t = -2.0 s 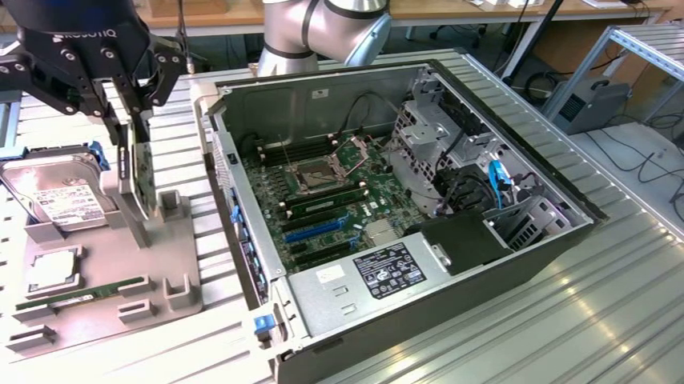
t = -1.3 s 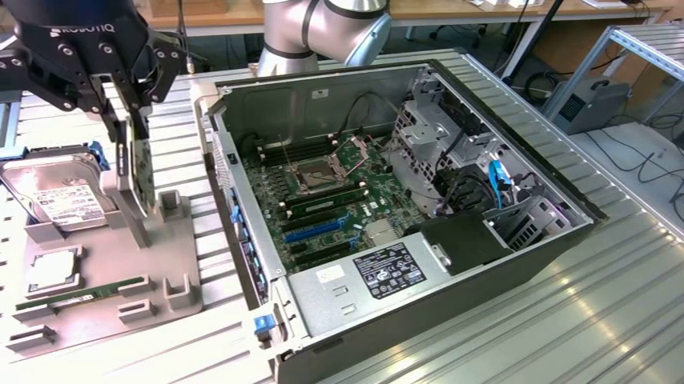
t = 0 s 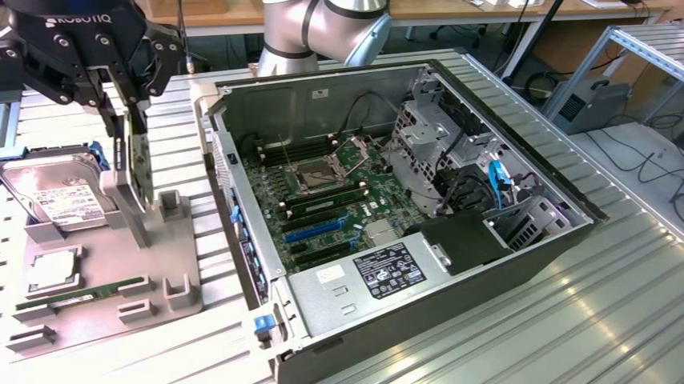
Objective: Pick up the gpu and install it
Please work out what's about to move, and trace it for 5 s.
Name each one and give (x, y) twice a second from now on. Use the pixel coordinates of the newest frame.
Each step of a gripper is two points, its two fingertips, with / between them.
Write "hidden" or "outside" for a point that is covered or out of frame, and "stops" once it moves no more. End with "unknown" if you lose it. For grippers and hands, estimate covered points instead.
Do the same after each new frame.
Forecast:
graphics card: (130, 155) (130, 152) (129, 150) (128, 148) (128, 146) (128, 145) (128, 145) (132, 144) (137, 144) (141, 143) (145, 143)
gripper: (139, 127)/(119, 130) (139, 125)/(118, 127) (138, 122)/(117, 124) (137, 120)/(116, 122) (136, 117)/(115, 119) (136, 116)/(115, 119) (136, 116)/(115, 119) (140, 116)/(120, 118) (145, 115)/(124, 117) (148, 115)/(127, 117) (153, 114)/(132, 116)

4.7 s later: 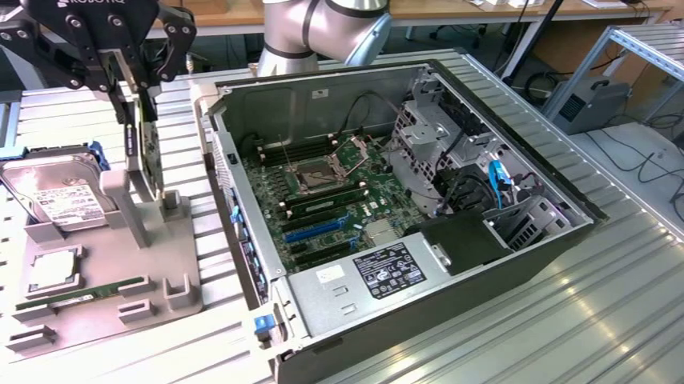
graphics card: (142, 143) (147, 142) (151, 142) (156, 142) (160, 141) (165, 140) (170, 139) (175, 139) (181, 138) (186, 137) (190, 136)
gripper: (150, 115)/(129, 117) (154, 114)/(134, 116) (158, 113)/(138, 116) (162, 113)/(142, 115) (167, 112)/(147, 114) (171, 112)/(151, 114) (177, 111)/(157, 113) (181, 110)/(162, 112) (186, 110)/(167, 112) (191, 109)/(172, 111) (196, 109)/(177, 111)

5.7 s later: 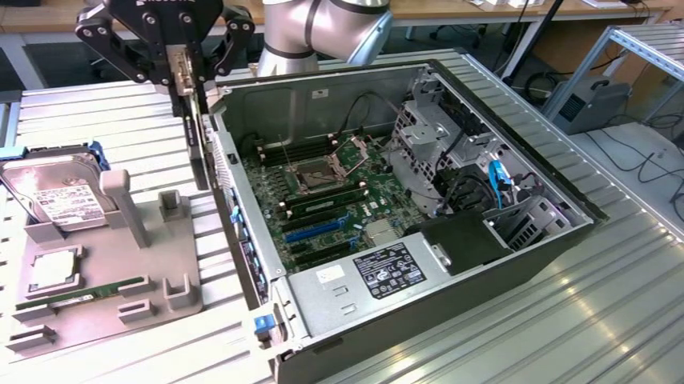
graphics card: (197, 135) (200, 135) (204, 135) (208, 134) (212, 134) (215, 133) (217, 133) (220, 133) (223, 133) (227, 132) (229, 132)
gripper: (202, 108)/(183, 110) (207, 107)/(188, 109) (210, 107)/(192, 109) (214, 106)/(195, 108) (216, 106)/(198, 108) (219, 106)/(201, 108) (222, 106)/(204, 108) (224, 105)/(206, 107) (226, 105)/(209, 107) (230, 105)/(213, 107) (234, 105)/(216, 107)

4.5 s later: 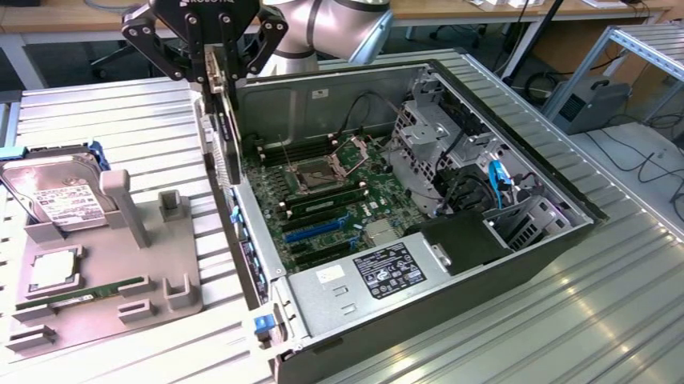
graphics card: (227, 132) (229, 132) (233, 133) (236, 133) (242, 134) (248, 135) (254, 136) (261, 136) (267, 137) (274, 138) (281, 139)
gripper: (230, 105)/(213, 107) (234, 105)/(216, 107) (236, 105)/(219, 107) (240, 106)/(222, 107) (246, 106)/(229, 108) (251, 108)/(234, 110) (257, 109)/(240, 111) (264, 110)/(248, 112) (270, 111)/(254, 113) (275, 112)/(260, 113) (281, 113)/(266, 115)

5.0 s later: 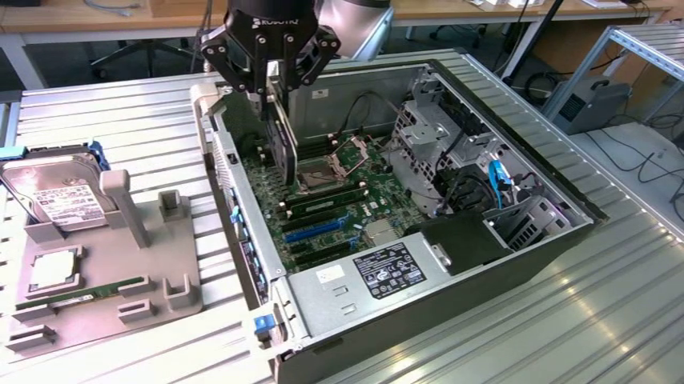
graphics card: (281, 139) (286, 140) (292, 141) (298, 142) (307, 143) (315, 144) (322, 144) (328, 144) (333, 145) (340, 145) (346, 146)
gripper: (281, 113)/(266, 115) (286, 115)/(271, 116) (292, 117)/(277, 118) (298, 118)/(283, 120) (305, 119)/(291, 121) (313, 120)/(299, 122) (319, 121)/(305, 122) (325, 121)/(312, 123) (330, 122)/(317, 124) (336, 123)/(323, 125) (341, 124)/(329, 125)

